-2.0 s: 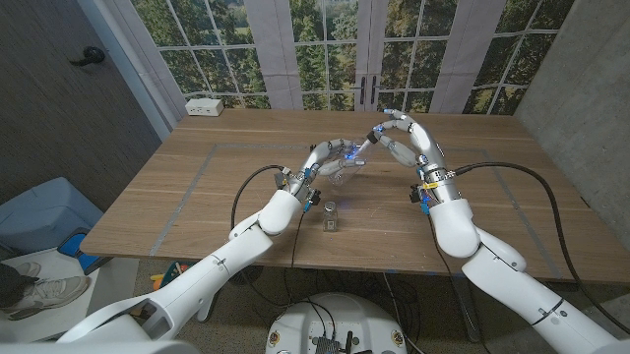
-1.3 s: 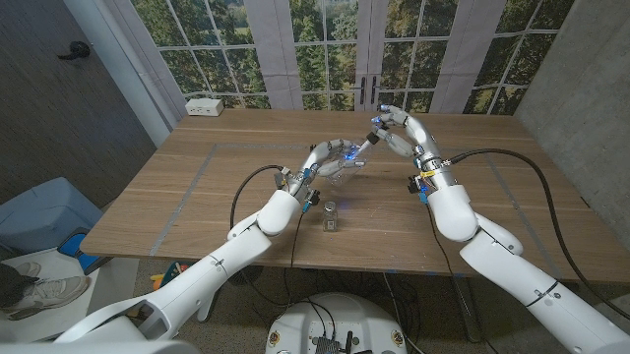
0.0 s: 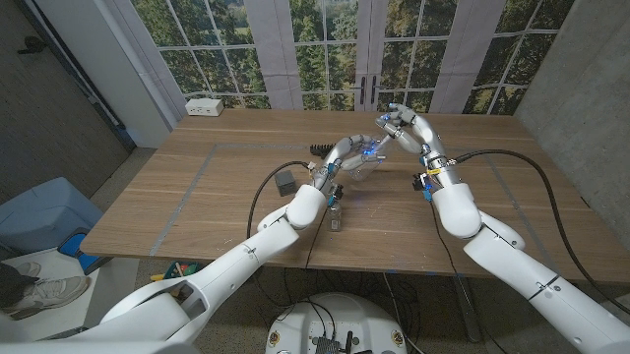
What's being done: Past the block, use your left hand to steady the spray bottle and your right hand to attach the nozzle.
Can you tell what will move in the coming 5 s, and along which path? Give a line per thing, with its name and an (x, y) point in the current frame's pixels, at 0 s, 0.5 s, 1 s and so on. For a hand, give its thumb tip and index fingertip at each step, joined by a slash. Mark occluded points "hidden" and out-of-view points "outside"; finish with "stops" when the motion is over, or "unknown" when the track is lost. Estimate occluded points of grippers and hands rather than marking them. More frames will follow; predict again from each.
right robot hand: (378, 121)/(382, 118) (386, 116)/(398, 110) (395, 115)/(407, 105) (400, 115)/(408, 106) (399, 117)/(404, 108) (400, 116)/(408, 104) (401, 117)/(408, 114) (397, 122)/(402, 119) (397, 121)/(402, 117) (397, 121)/(403, 114) (399, 119)/(407, 114)

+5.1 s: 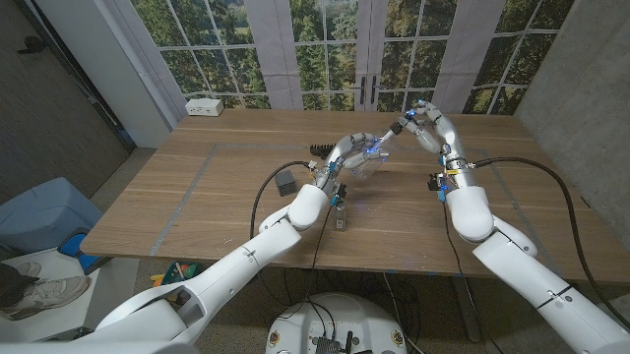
right robot hand: (400, 119)/(408, 114) (405, 116)/(414, 114) (408, 114)/(418, 114) (403, 116)/(409, 113) (399, 119)/(400, 111) (398, 120)/(397, 109) (402, 119)/(402, 110) (408, 116)/(413, 111) stops

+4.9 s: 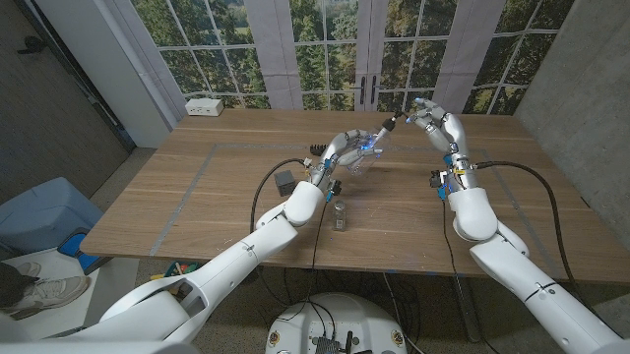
right robot hand: (407, 121)/(411, 118) (416, 113)/(421, 110) (414, 117)/(421, 113) (413, 119)/(419, 115) (407, 117)/(407, 115) (397, 119)/(392, 116) (393, 120)/(385, 111) (393, 119)/(388, 109) (395, 118)/(392, 107) (400, 119)/(397, 107) (403, 120)/(401, 109)

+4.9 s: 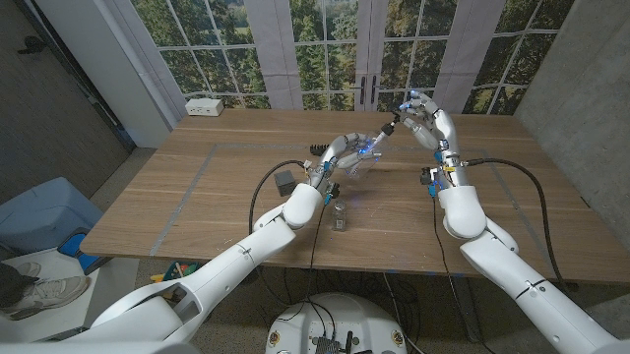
right robot hand: (404, 120)/(401, 107) (402, 122)/(402, 115) (399, 123)/(400, 118) (397, 124)/(396, 115) (395, 125)/(393, 113) (398, 124)/(395, 112) (402, 123)/(402, 114) (409, 122)/(412, 119) (411, 122)/(414, 121) (407, 123)/(407, 120) (401, 125)/(399, 114)

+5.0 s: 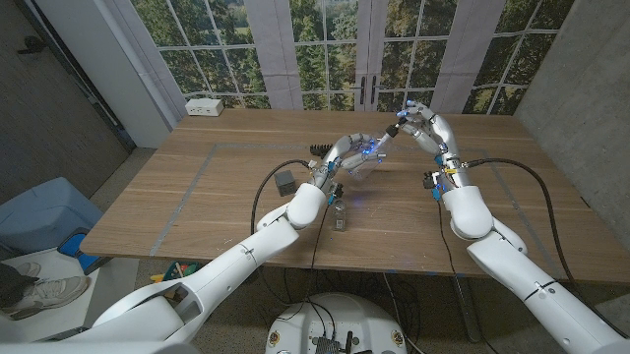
black spray nozzle: (396, 127) (395, 127) (395, 125) (393, 119) (393, 114) (395, 115) (396, 118) (398, 120) (399, 121) (399, 124) (399, 127)
left robot hand: (385, 155)/(375, 141) (384, 155)/(374, 141) (385, 153)/(375, 139) (384, 148)/(375, 133) (384, 144)/(376, 130) (386, 146)/(377, 131) (388, 149)/(379, 133) (391, 151)/(381, 134) (394, 153)/(382, 135) (390, 151)/(378, 133) (381, 145)/(369, 129)
right robot hand: (401, 125)/(399, 114) (399, 124)/(398, 110) (402, 116)/(408, 111) (408, 113)/(413, 113) (408, 121)/(405, 120) (397, 131)/(391, 126) (389, 135)/(386, 128) (385, 136)/(385, 129) (381, 138)/(385, 130) (379, 140)/(385, 132) (377, 142)/(384, 135)

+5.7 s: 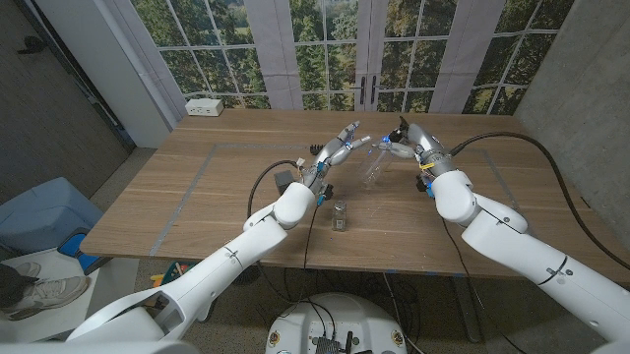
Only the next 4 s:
black spray nozzle: (399, 131) (394, 136) (390, 141) (383, 140) stops
left robot hand: (369, 138)/(357, 123) (351, 136)/(347, 122) (334, 134)/(336, 120) (324, 134)/(325, 118) (321, 134)/(323, 117) (320, 133)/(322, 117) (319, 133)/(321, 116) (316, 132)/(318, 116) (314, 133)/(316, 118)
right robot hand: (374, 145)/(384, 139) (371, 150)/(382, 145) (369, 155)/(380, 150) (367, 158)/(378, 152) (367, 160)/(379, 152) (369, 157)/(385, 149) (371, 147)/(391, 140) (382, 140)/(392, 136) (398, 144)/(401, 128)

